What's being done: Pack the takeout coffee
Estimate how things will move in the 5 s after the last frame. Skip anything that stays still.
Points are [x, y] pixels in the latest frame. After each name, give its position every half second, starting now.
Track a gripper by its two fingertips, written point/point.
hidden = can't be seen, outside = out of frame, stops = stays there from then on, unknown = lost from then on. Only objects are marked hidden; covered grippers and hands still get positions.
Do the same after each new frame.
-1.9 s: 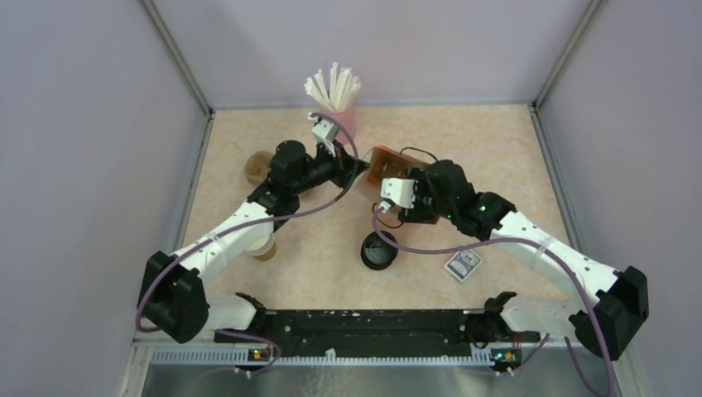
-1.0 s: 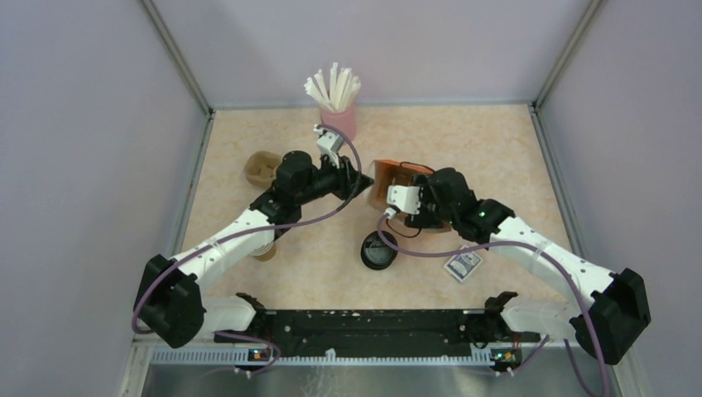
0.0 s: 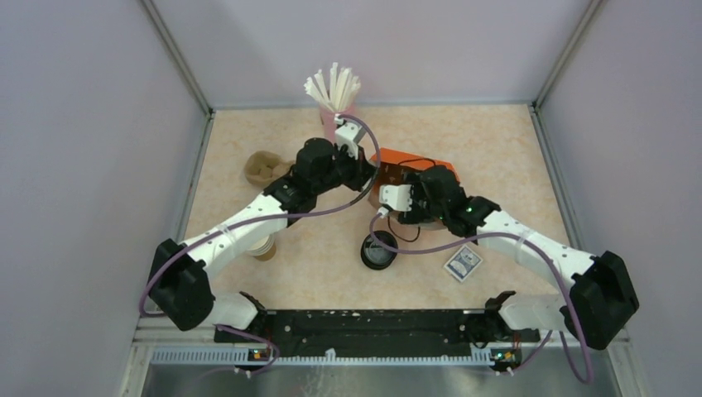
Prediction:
robot's left gripper: [378, 169]/[378, 169] [375, 177]/[375, 177] [380, 178]/[380, 178] [380, 180]/[380, 180] [378, 182]/[378, 182] [378, 182]/[378, 182] [374, 179]/[374, 179] [375, 178]/[375, 178] [376, 168]/[376, 168] [371, 157]/[371, 157] [365, 153]/[365, 153]
robot's right gripper: [417, 202]/[420, 178] [422, 201]/[424, 177] [427, 209]/[427, 185] [414, 203]/[417, 178] [403, 205]/[405, 181] [403, 201]/[404, 177] [416, 203]/[418, 178] [424, 210]/[426, 185] [408, 184]/[416, 155] [425, 167]/[443, 136] [466, 110]/[500, 95]

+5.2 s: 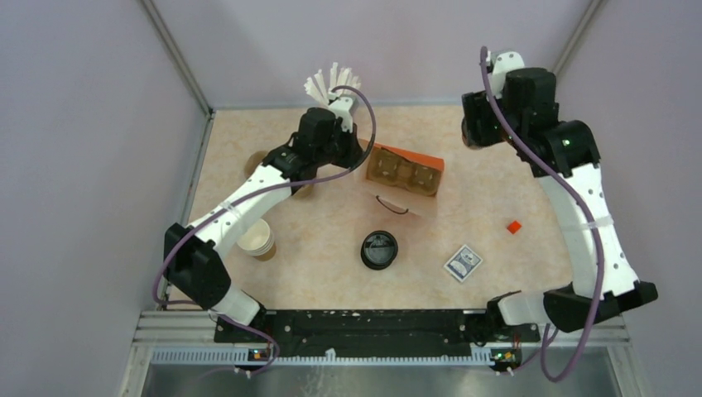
brown coffee cup with black lid: [475, 133] [477, 200] [478, 212] [478, 212] [478, 212] [478, 212] [478, 212] [479, 212] [479, 213] [482, 212] [469, 179]
robot's right gripper: [470, 126]/[500, 119] [470, 198]/[495, 199] [468, 203]/[497, 205] [470, 193]/[501, 197] [468, 200]/[499, 201] [470, 205]/[499, 205] [467, 204]/[496, 204] [468, 203]/[497, 204] [468, 206]/[496, 206] [472, 205]/[498, 205] [463, 162]/[490, 158]

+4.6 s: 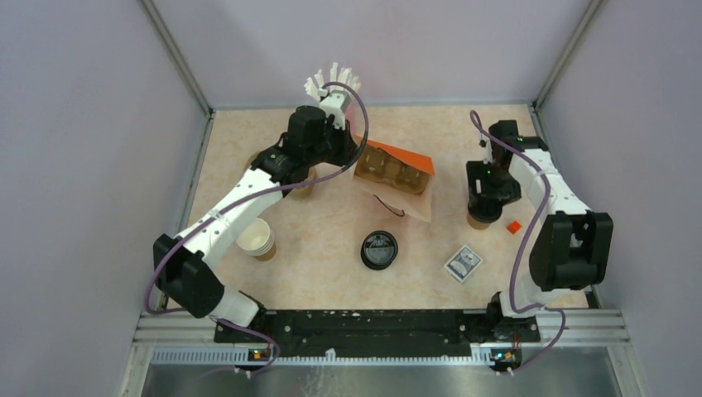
orange paper bag: [394, 179] [397, 179] [400, 178] [403, 178] [404, 179] [403, 179] [406, 178] [408, 178] [409, 182] stops
brown coffee cup with black lid: [483, 212] [464, 167] [442, 139] [417, 160] [422, 173] [433, 181] [428, 183] hidden hidden hidden hidden
brown cardboard cup carrier: [393, 169] [397, 171] [400, 173] [402, 174] [403, 175] [403, 176] [405, 177] [407, 178] stops
robot's left gripper: [359, 149]/[359, 149] [360, 151]/[360, 151] [365, 148]/[365, 148] [368, 148]/[368, 148] [370, 149]/[370, 149] [371, 147]/[371, 147] [372, 150]/[374, 150] [360, 156]/[373, 158] [370, 161]/[370, 161] [373, 165]/[373, 165] [372, 172]/[372, 172]
robot's right gripper: [473, 205]/[499, 205] [452, 143]/[480, 135] [446, 156]/[469, 132] [413, 185]/[429, 157] [426, 187]/[444, 159] [438, 198]/[457, 172] [424, 195]/[440, 168] [415, 185]/[429, 159] [415, 191]/[428, 165] [418, 193]/[426, 165] [414, 203]/[420, 177]

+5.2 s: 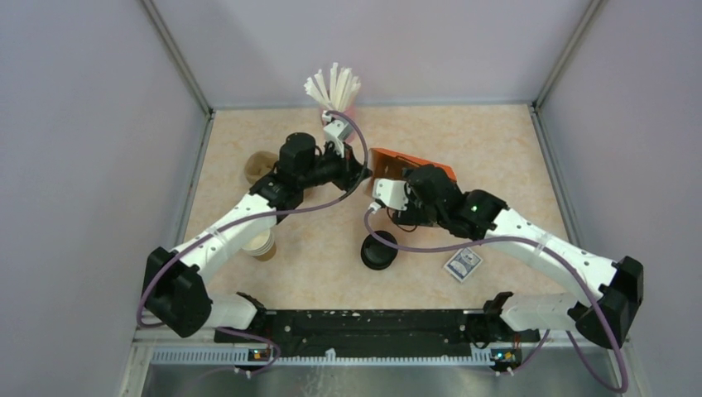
robot's left gripper: [372, 172]/[372, 172] [373, 178]/[373, 178] [374, 182]/[374, 182] [377, 187]/[377, 187] stops
robot's right gripper: [416, 206]/[422, 180] [425, 206]/[433, 181] [427, 200]/[434, 177] [432, 203]/[438, 180] [431, 197]/[436, 174] [436, 200]/[440, 177] [439, 202]/[442, 179] stops

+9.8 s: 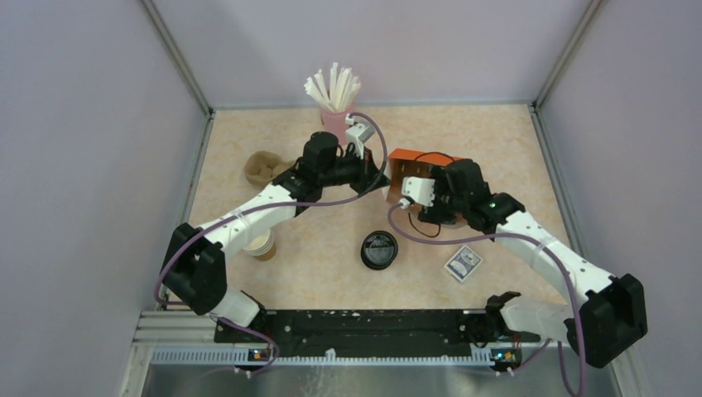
orange paper bag: [427, 188] [427, 186] [427, 185] [427, 184] [427, 180] [426, 177] stops
robot's right gripper: [438, 206]/[444, 177] [438, 203]/[445, 175] [438, 195]/[444, 175] [434, 194]/[437, 184] [439, 182]/[442, 173] [445, 180]/[449, 171] [442, 180]/[447, 171] [433, 178]/[437, 170] [442, 169]/[446, 162] stops

